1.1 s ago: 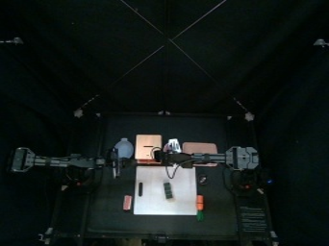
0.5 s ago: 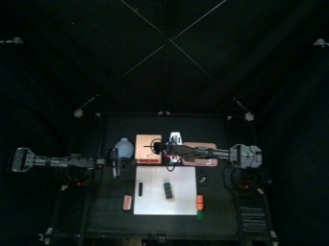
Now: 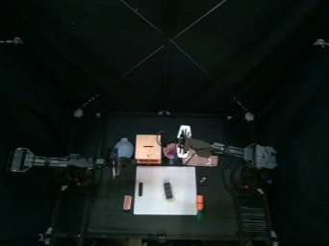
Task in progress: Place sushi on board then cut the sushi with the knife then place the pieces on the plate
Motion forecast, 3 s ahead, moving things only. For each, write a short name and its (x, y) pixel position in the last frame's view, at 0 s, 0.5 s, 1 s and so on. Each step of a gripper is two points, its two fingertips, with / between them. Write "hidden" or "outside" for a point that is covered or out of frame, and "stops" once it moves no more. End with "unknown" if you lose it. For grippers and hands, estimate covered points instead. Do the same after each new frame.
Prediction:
red plastic knife: (166, 143) (187, 138) (186, 155) (182, 165) (177, 174) (176, 176) (173, 177)
left gripper: (137, 162)/(137, 160) (137, 162)/(137, 160) (137, 162)/(137, 160) (139, 169)/(139, 167) (143, 179)/(143, 164) (151, 182)/(152, 168) (155, 184)/(156, 171)
right gripper: (170, 142)/(169, 144) (191, 138)/(191, 141) (198, 155)/(197, 158) (193, 165)/(193, 167) (187, 173)/(187, 175) (185, 175)/(185, 178) (181, 176)/(181, 179)

